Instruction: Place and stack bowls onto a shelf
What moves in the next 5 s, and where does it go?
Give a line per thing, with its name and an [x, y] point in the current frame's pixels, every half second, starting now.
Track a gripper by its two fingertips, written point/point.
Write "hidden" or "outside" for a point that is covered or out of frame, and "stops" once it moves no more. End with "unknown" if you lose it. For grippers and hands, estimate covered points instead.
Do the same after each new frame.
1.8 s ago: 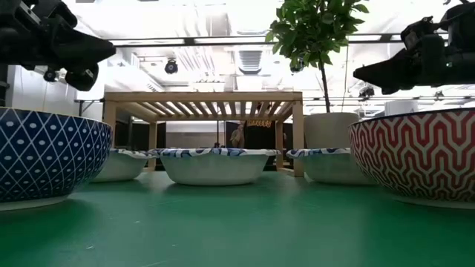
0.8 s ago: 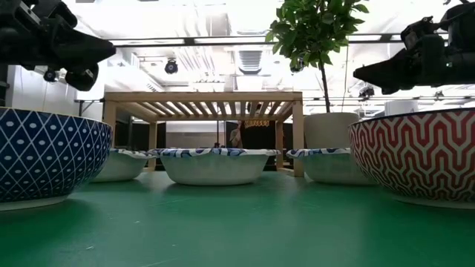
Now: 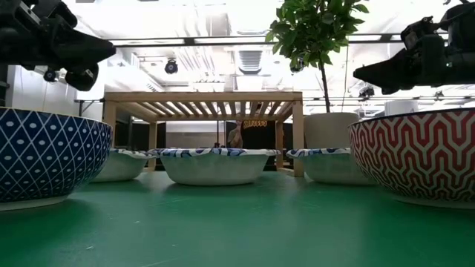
robot's left gripper: [113, 52]/[111, 49] [113, 52]/[111, 49] [113, 52]/[111, 49] [113, 52]/[111, 49] [116, 36]/[114, 33] outside outside outside [149, 23]/[146, 19] [159, 44]/[156, 41] [162, 21]/[161, 21]
robot's right gripper: [351, 88]/[350, 89] [351, 88]/[350, 89] [351, 88]/[350, 89] [351, 88]/[350, 89] [351, 86]/[350, 88] [351, 48]/[349, 52] outside [354, 17]/[349, 23] [355, 51]/[351, 57] [310, 53]/[307, 58] [250, 73]/[250, 74]

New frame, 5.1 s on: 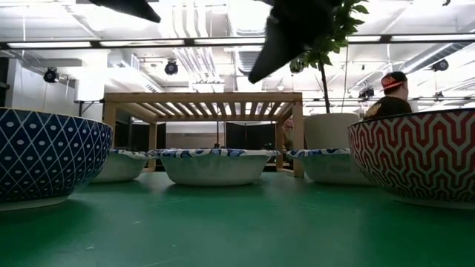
white paper bowl with blue patterned rim: [215, 165] [215, 165] [215, 165] [207, 165] [197, 165] [182, 165] [182, 165] [182, 165] [182, 165] [184, 164] [206, 162]
robot's left gripper: [157, 18]/[157, 17] [142, 36]/[142, 36] [139, 40]/[138, 39] stops
robot's right gripper: [248, 81]/[248, 81] [232, 99]/[232, 96] [236, 128]/[236, 124] [241, 147]/[240, 142] [225, 153]/[224, 148] [217, 135]/[217, 131] [223, 140]/[223, 136] [228, 145]/[227, 139] [231, 156]/[231, 147] [229, 161]/[229, 152] [228, 168]/[228, 161]

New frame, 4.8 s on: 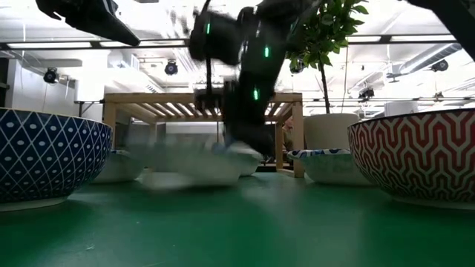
white paper bowl with blue patterned rim: [189, 159] [232, 165] [221, 167] [221, 167] [221, 163] [220, 146] [214, 156] [212, 167] [212, 167] [212, 167] [190, 102]
robot's right gripper: [228, 172]/[227, 164] [229, 164]/[229, 156] [218, 138]/[219, 131] [237, 130]/[242, 132] [243, 152]/[245, 149] [238, 160]/[239, 159] [234, 129]/[234, 129] [225, 101]/[228, 104] [238, 147]/[243, 147] [239, 170]/[246, 169] [216, 98]/[216, 98]

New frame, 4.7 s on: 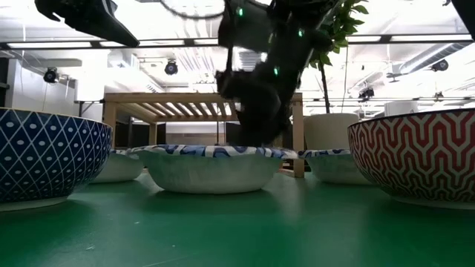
white paper bowl with blue patterned rim: [212, 168] [175, 58] [172, 63] [169, 68] [170, 74] [177, 80] [183, 86] [183, 88] [181, 89] stops
robot's left gripper: [137, 43]/[136, 43] [129, 31]/[127, 31] [119, 16]/[117, 15] [104, 18]/[102, 15] [111, 21]/[109, 20] [114, 24]/[114, 23] [114, 28]/[114, 27] stops
robot's right gripper: [237, 161]/[239, 161] [203, 57]/[203, 57] [180, 24]/[180, 24] [185, 57]/[185, 57] [194, 67]/[198, 68] [192, 55]/[202, 57] [186, 47]/[194, 49] [213, 85]/[214, 85] [204, 84]/[204, 84] [201, 61]/[201, 61] [197, 51]/[197, 51]

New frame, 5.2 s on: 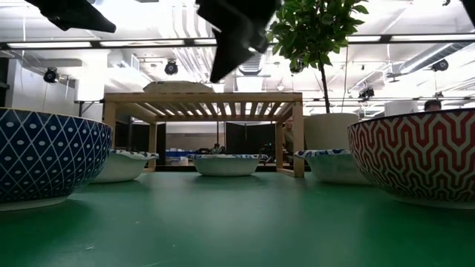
white paper bowl with blue patterned rim: [226, 165] [226, 165] [226, 165] [226, 165] [226, 164] [226, 163] [230, 156] [221, 144] [185, 46] [193, 38] [196, 69]
robot's right gripper: [213, 81]/[213, 81] [230, 130]/[230, 130] [227, 144]/[230, 139] [218, 146]/[223, 137] [221, 151]/[226, 142] [224, 164]/[229, 154] [226, 167]/[228, 161] [218, 139]/[218, 139] [195, 6]/[195, 6] [197, 38]/[197, 38] [196, 54]/[197, 53]

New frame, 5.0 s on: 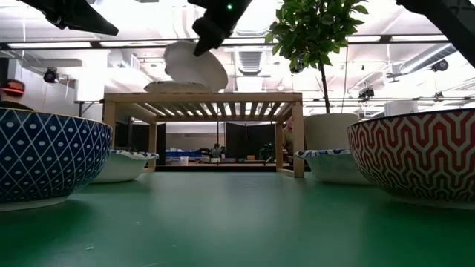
white paper bowl with blue patterned rim: [196, 69] [183, 75] [183, 76] [179, 88] stops
blue lattice-patterned ceramic bowl: [41, 156] [41, 156] [41, 156] [41, 156] [41, 156] [41, 156] [41, 156] [41, 156] [41, 156] [55, 136] [102, 49]
robot's left gripper: [116, 32]/[117, 31] [116, 32]/[117, 31] [116, 32]/[117, 31] [116, 32]/[117, 31] [116, 32]/[116, 32] [124, 24]/[123, 21] [113, 13]/[110, 7] [75, 105]/[66, 95] [74, 159]/[56, 159] [70, 152]/[68, 152] [166, 41]/[166, 41]
robot's right gripper: [196, 54]/[197, 53] [190, 54]/[194, 52] [189, 51]/[192, 51] [188, 61]/[188, 61] [212, 41]/[212, 41] [267, 14]/[267, 14] [306, 7]/[306, 7] outside outside [314, 5]/[314, 5] [318, 10]/[318, 10]

